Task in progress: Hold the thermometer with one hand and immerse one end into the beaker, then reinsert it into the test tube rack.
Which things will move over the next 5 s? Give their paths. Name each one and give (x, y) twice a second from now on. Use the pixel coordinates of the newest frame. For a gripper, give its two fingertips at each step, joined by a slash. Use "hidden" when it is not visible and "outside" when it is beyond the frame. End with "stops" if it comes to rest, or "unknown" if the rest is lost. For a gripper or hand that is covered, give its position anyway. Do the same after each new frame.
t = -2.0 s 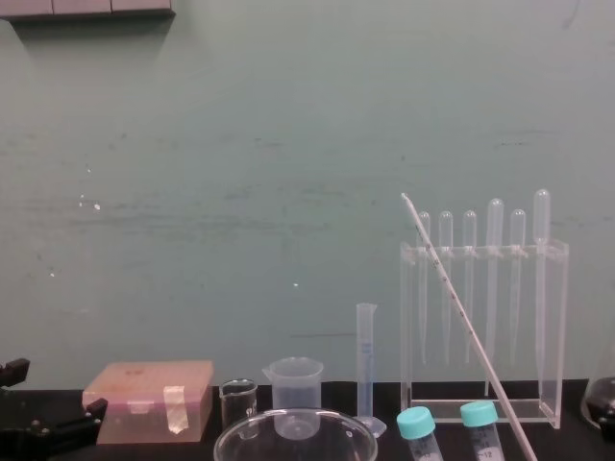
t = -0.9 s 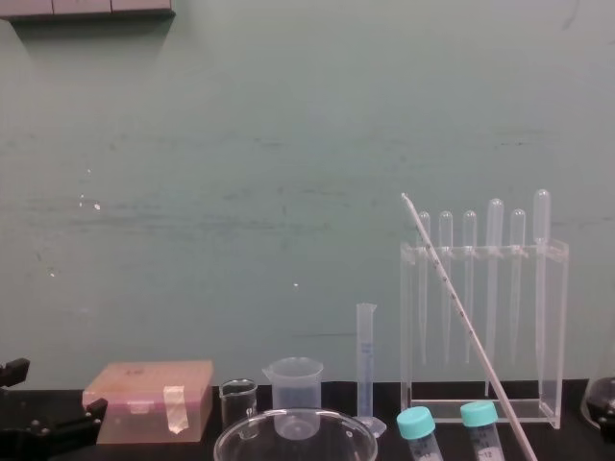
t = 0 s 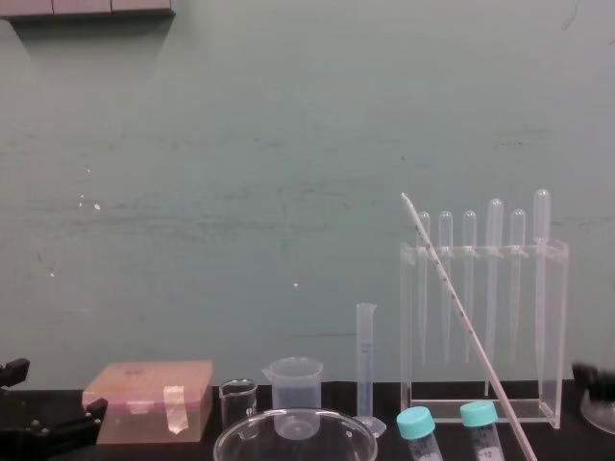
glass thermometer: (482, 352) (482, 352) (482, 352) (482, 352) (482, 351) (481, 351) (480, 351) (485, 318) (511, 252) (508, 131) (398, 66)
right gripper: (593, 388)/(577, 374) (513, 240)/(544, 238) (426, 263)/(452, 259) (405, 286)/(448, 274) (403, 293)/(443, 280) (413, 289)/(439, 281) (423, 286)/(434, 282) (431, 239)/(440, 237) (470, 151)/(478, 152) outside outside

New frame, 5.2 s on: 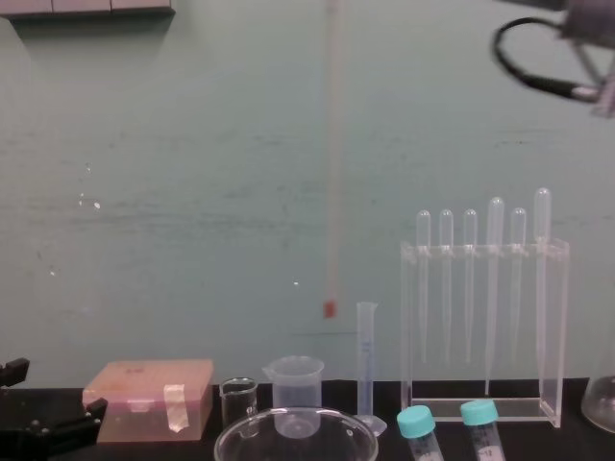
glass thermometer: (333, 62) (259, 199) (268, 321) (268, 336) (270, 346) (274, 347) (278, 348) (277, 347) (274, 348) stops
right gripper: outside (214, 65)/(224, 69) (221, 196)/(228, 194) (223, 213)/(230, 210) (226, 225)/(233, 221) (230, 228)/(237, 224) (234, 230)/(241, 226) (234, 228)/(240, 225) (231, 229)/(238, 226) stops

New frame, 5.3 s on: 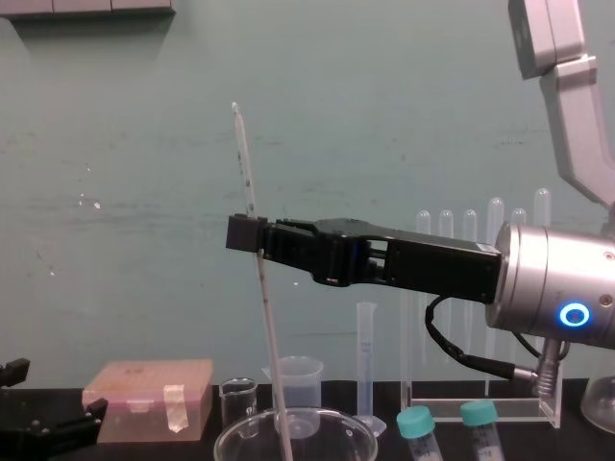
glass thermometer: (273, 352) (274, 352) (275, 351) (277, 346) (276, 344) (277, 346) (277, 348) (278, 341) (296, 237) (335, 5) (418, 91)
right gripper: (230, 232)/(236, 229) (230, 233)/(237, 229) (233, 232)/(240, 228) (237, 227)/(243, 223) (236, 225)/(243, 221) (237, 227)/(244, 223) (237, 229)/(244, 225) (238, 220)/(245, 217) (240, 207)/(247, 206) outside outside

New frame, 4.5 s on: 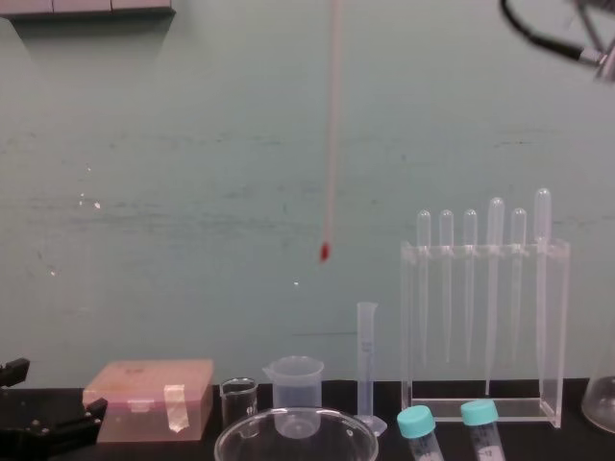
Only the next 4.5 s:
glass thermometer: (335, 5) (418, 91) (501, 177) (545, 254) (534, 309) (535, 337) (534, 348) (492, 351) (481, 352) (481, 352)
right gripper: outside outside outside (513, 143)/(522, 145) (496, 201)/(504, 201) (491, 239)/(499, 236) (487, 254)/(495, 251) (475, 256)/(494, 249) (473, 250)/(510, 240) (572, 339)/(570, 329)

